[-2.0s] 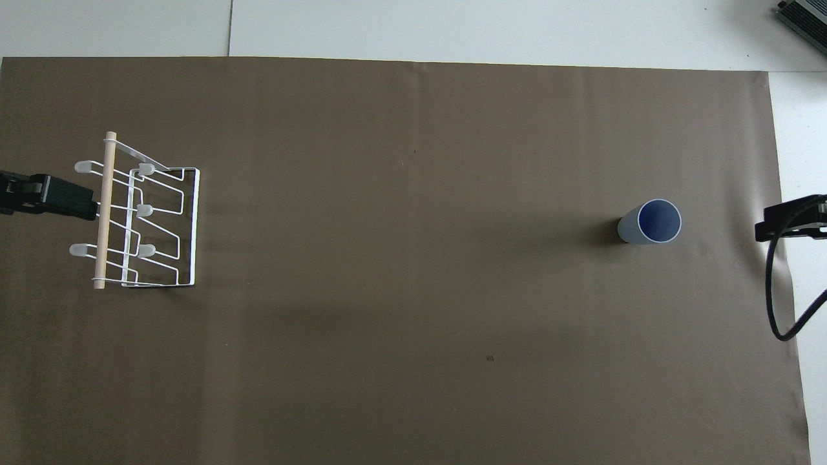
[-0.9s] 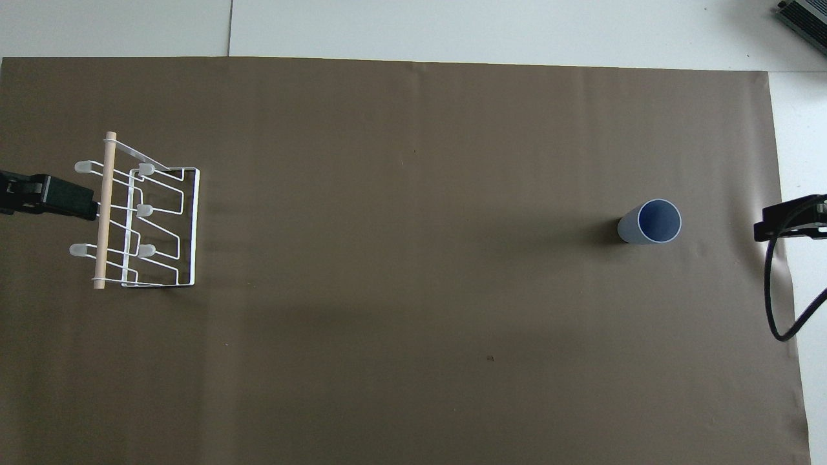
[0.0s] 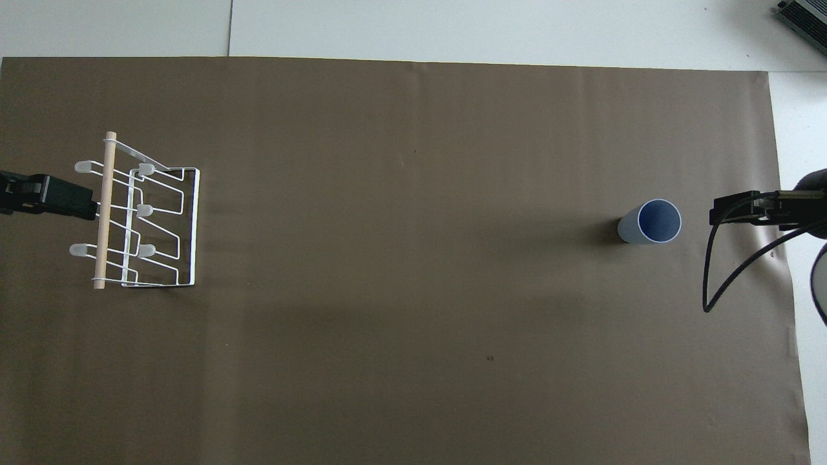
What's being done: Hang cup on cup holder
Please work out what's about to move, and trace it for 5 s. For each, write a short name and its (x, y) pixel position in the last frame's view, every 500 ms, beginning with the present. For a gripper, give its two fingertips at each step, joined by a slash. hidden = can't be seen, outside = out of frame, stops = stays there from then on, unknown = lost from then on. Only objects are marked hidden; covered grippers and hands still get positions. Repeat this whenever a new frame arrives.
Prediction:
light blue cup: (650, 222) (650, 222) (650, 222) (650, 222) (651, 220) (652, 212) (637, 193) (599, 164) (570, 150) (504, 124) (454, 122)
robot's left gripper: (88, 210)/(10, 205) (88, 210)/(10, 205) (88, 210)/(9, 205) (88, 210)/(10, 205) (88, 210)/(10, 205) (90, 210)/(12, 205) (91, 210)/(13, 205) (116, 202)/(44, 202) (165, 179)/(107, 207) (236, 113)/(207, 187) (321, 72)/(328, 169)
robot's right gripper: (755, 219)/(696, 218) (710, 207)/(659, 210) (698, 217)/(651, 221) (695, 219)/(656, 222) (673, 221)/(670, 221) (674, 208)/(672, 208) (644, 178)/(641, 178) (621, 161)/(619, 161) (584, 149)/(582, 148) (530, 132)/(529, 131) (472, 143)/(472, 140)

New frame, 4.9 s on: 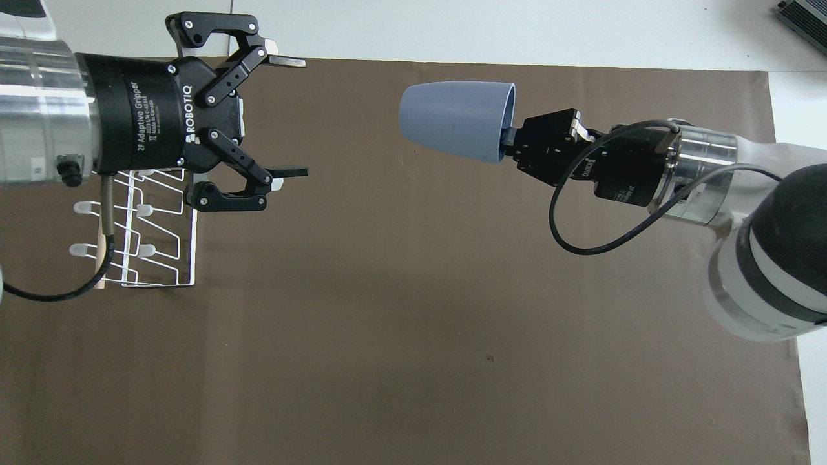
light blue cup: (457, 120) (443, 126) (429, 130) (421, 130) (418, 130) (413, 134) (417, 134) (417, 134) (417, 124) (410, 114) (381, 119)
robot's left gripper: (302, 67)/(305, 164) (329, 74)/(346, 168) (336, 77)/(353, 165) (351, 78)/(368, 163) (370, 87)/(387, 163) (392, 95)/(408, 172) (397, 98)/(411, 168) (395, 98)/(409, 168) (386, 89)/(401, 152) (369, 82)/(385, 146) (338, 86)/(351, 149)
robot's right gripper: (488, 136)/(488, 134) (464, 142)/(465, 140) (441, 152)/(442, 150) (440, 150)/(441, 148) (429, 155)/(429, 153) (431, 154)/(431, 153) (437, 151)/(438, 149) (437, 150)/(438, 148) (435, 161)/(439, 140) (441, 168)/(447, 138) (486, 168)/(481, 142)

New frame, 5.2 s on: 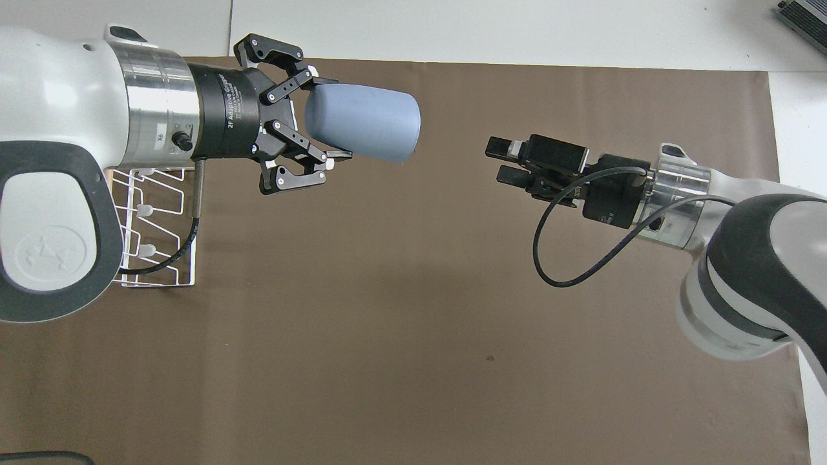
light blue cup: (363, 123) (275, 149) (231, 152) (165, 150) (129, 151) (121, 151) (126, 156) (135, 165) (145, 172) (152, 177) (159, 182)
robot's left gripper: (316, 94)/(324, 154) (262, 113)/(254, 168) (188, 114)/(168, 159) (151, 116)/(122, 154) (115, 115)/(83, 149) (116, 117)/(84, 150) (122, 122)/(92, 154) (137, 137)/(107, 167) (145, 143)/(116, 172) (144, 142)/(115, 173) (133, 133)/(93, 171)
robot's right gripper: (516, 177)/(499, 155) (596, 188)/(555, 175) (656, 198)/(602, 193) (710, 201)/(646, 196) (797, 215)/(727, 203) outside/(769, 218) outside/(774, 221) outside/(769, 224) outside/(767, 223) stops

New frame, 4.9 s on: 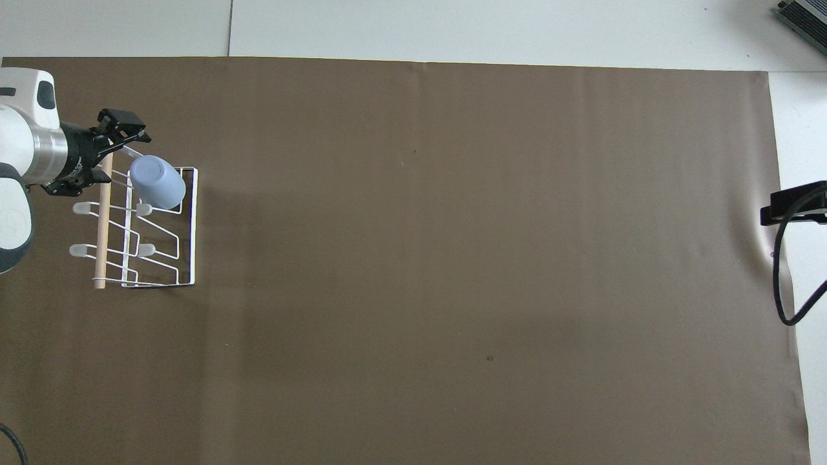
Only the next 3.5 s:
robot's left gripper: (135, 133)/(96, 172) (122, 160)/(62, 180) (87, 192)/(13, 191) (83, 195)/(8, 192) (72, 199)/outside (88, 215)/(14, 208) (119, 234)/(46, 222) (116, 235)/(43, 224)

